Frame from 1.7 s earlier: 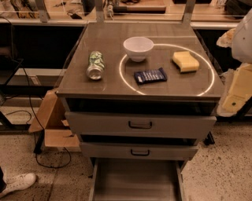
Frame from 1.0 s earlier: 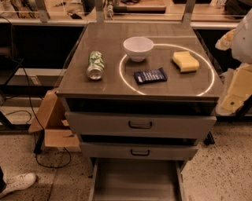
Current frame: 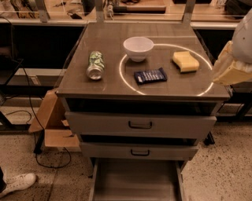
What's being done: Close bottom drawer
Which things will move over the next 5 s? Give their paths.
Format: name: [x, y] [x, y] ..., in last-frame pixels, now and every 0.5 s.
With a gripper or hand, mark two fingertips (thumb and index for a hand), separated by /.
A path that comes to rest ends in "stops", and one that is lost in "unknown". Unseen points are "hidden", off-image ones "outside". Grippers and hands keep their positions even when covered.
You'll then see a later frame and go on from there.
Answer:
robot gripper with yellow fingers: [213, 73]/[213, 81] [214, 82]/[214, 90] [209, 100]/[209, 107] [201, 122]/[200, 128] [193, 145]/[191, 150] [191, 169]/[189, 173] [188, 185]/[186, 189] outside outside outside outside
human hand: outside outside outside outside outside [6, 143]/[12, 148] outside [2, 150]/[7, 153] [10, 146]/[15, 150] outside outside

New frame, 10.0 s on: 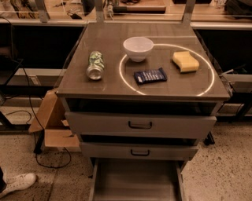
grey drawer with black handle: [137, 183] [137, 183] [137, 183] [137, 183] [137, 182] [137, 182] [137, 181] [137, 180] [137, 179] stops

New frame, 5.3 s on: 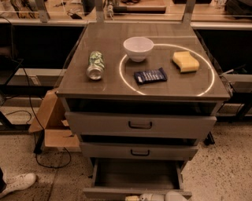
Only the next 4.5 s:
grey drawer with black handle: [137, 178] [137, 178] [137, 178] [137, 177] [137, 176] [137, 173] [137, 168] stops
robot gripper with yellow fingers: [126, 197]/[126, 199] [122, 196]/[121, 199] [118, 195]/[117, 199] [116, 193]/[115, 197] [114, 190]/[113, 194] [113, 184]/[112, 188] [108, 175]/[107, 179] [108, 173]/[107, 177] [108, 170]/[107, 174] [108, 168]/[106, 172]

